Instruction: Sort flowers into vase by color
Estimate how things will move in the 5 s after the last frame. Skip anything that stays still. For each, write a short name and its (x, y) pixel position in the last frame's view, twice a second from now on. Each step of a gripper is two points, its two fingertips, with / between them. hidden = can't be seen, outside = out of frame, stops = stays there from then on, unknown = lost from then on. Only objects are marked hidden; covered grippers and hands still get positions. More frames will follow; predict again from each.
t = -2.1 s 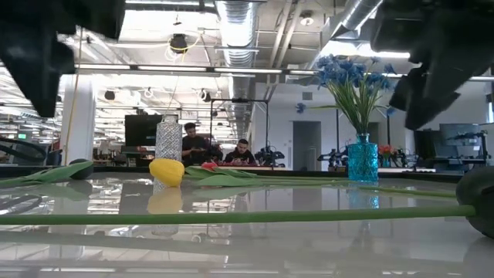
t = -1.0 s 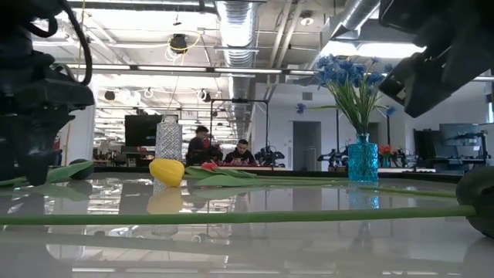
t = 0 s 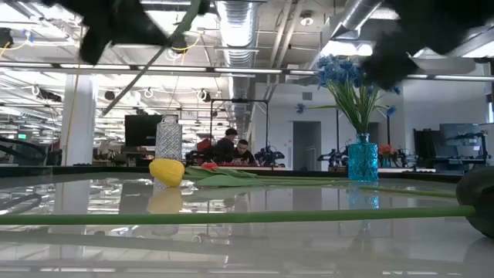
black tulip with leaves: (173, 37) (214, 28) (238, 26) hidden (356, 45) (366, 29) (371, 30) (372, 46) (368, 69) (365, 84) (363, 86)
robot's left gripper: (174, 41)/(174, 41) outside outside outside (245, 57)/(247, 43) (219, 107)/(222, 101) (219, 109)/(221, 105) (223, 113)/(226, 111) (227, 116)/(230, 114) stops
robot's right gripper: (383, 55)/(359, 81) outside/(263, 11) outside/(251, 8) (258, 5)/(258, 6) (336, 13)/(336, 13) (360, 66)/(360, 66) (362, 72)/(363, 72) (363, 85)/(364, 85) (362, 97)/(362, 97) (358, 114)/(361, 114) (354, 115)/(357, 115)

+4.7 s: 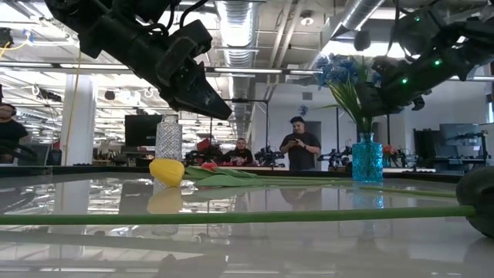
black tulip with bare stem: (286, 215) (286, 215) (286, 215) (286, 215) (286, 215) (286, 215) (286, 215) (286, 215) (286, 215) (286, 215) (284, 187)
bunch of blue flowers: (356, 93) (352, 92) (355, 89) (359, 83) stops
robot's left gripper: (228, 117)/(230, 114) (227, 118)/(229, 115) (221, 125)/(223, 123) (211, 134)/(212, 132) (204, 139)/(203, 138) (204, 138)/(204, 135) (212, 95)/(207, 81) (192, 51)/(170, 20) (280, 147)/(274, 135) (246, 217)/(235, 228) (180, 251)/(169, 259)
robot's right gripper: (358, 114)/(361, 114) (353, 114)/(356, 115) (358, 109)/(365, 109) (357, 94)/(363, 96) (376, 90)/(380, 92) (397, 84)/(400, 90) (425, 66)/(418, 79) outside/(480, 78) outside outside outside

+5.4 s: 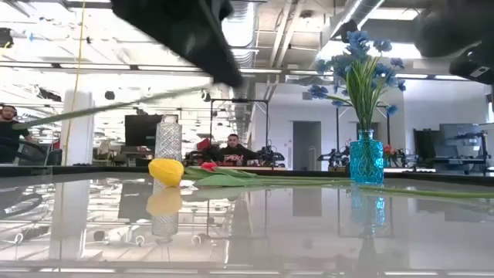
black tulip with bare stem: (278, 71) (213, 32) (264, 37) (267, 38) (269, 39) (325, 63) (362, 59) (392, 53) (392, 53) (391, 53) (388, 57)
robot's left gripper: (238, 83)/(238, 83) outside outside outside outside (293, 11)/(298, 4) (271, 58)/(275, 54) (270, 65)/(274, 60) (274, 65)/(279, 61) stops
robot's right gripper: outside (447, 4)/(418, 24) outside outside outside outside outside (402, 21)/(402, 21) (401, 17)/(401, 18) (400, 19)/(400, 19) (390, 29)/(390, 29)

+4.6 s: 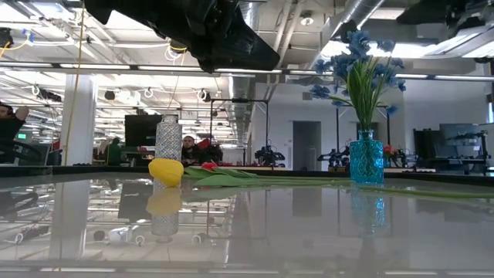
black tulip with bare stem: (391, 53) (387, 59) (382, 66) (378, 73) (373, 86) (372, 85) stops
robot's left gripper: (274, 65)/(278, 61) (276, 64)/(280, 59) (276, 61)/(280, 55) (274, 64)/(277, 59) (275, 64)/(277, 57) (274, 63)/(276, 56) (272, 66)/(274, 60) (270, 68)/(273, 59) (384, 40)/(394, 30) outside (484, 167)/outside
robot's right gripper: (398, 20)/(398, 21) (389, 34)/(389, 34) (380, 56)/(380, 56) (375, 60)/(376, 60) (371, 79)/(372, 79) (374, 59)/(378, 62) (411, 45)/(407, 57) (476, 55)/(457, 75) outside/(476, 84) outside outside

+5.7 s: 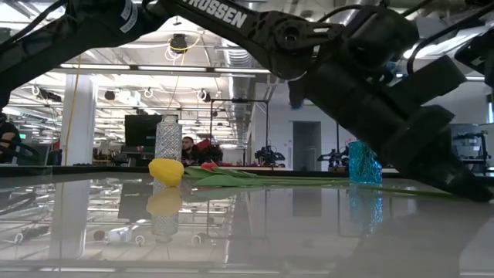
yellow tulip: (440, 194) (421, 192) (401, 189) (382, 187) (382, 187) (384, 162) (387, 121) (349, 75) (185, 21) (184, 28) (185, 36)
robot's left gripper: (474, 217)/(482, 223) (447, 142)/(447, 142) (371, 152)/(371, 152) (271, 191)/(271, 192) (322, 175)/(323, 183) (329, 198)/(331, 205) (326, 203)/(326, 203) (335, 83)/(335, 83) (213, 13)/(213, 13) (183, 39)/(183, 39) (180, 49)/(180, 49)
robot's right gripper: outside outside/(483, 83) outside/(491, 120) outside/(490, 108) outside/(481, 106) outside/(482, 106) outside/(481, 106) outside/(483, 105) outside/(475, 101) outside/(474, 92) outside/(477, 93)

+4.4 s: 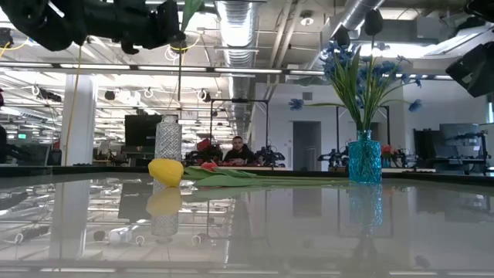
yellow tulip: (184, 27) (184, 34) (185, 42) (191, 56) (195, 72) (192, 86) (188, 99) stops
yellow tulip: (228, 179) (228, 179) (228, 179) (228, 179) (228, 179) (228, 179) (228, 179) (228, 179) (228, 179) (228, 179) (241, 175)
robot's left gripper: (184, 37)/(184, 37) (180, 45)/(180, 45) (181, 61)/(181, 61) (184, 64)/(184, 64) (189, 82)/(189, 83) (189, 85)/(194, 86) (188, 83)/(194, 85) (200, 70)/(203, 64) (206, 85)/(206, 78) (230, 100)/(232, 96) (235, 76)/(237, 68)
robot's right gripper: outside/(474, 93) outside/(477, 93) outside/(477, 93) outside/(472, 94) outside/(473, 95) outside/(473, 95) outside/(462, 83) (406, 92)/(385, 103) (332, 129)/(324, 132) (313, 184)/(310, 182) (338, 198)/(338, 198)

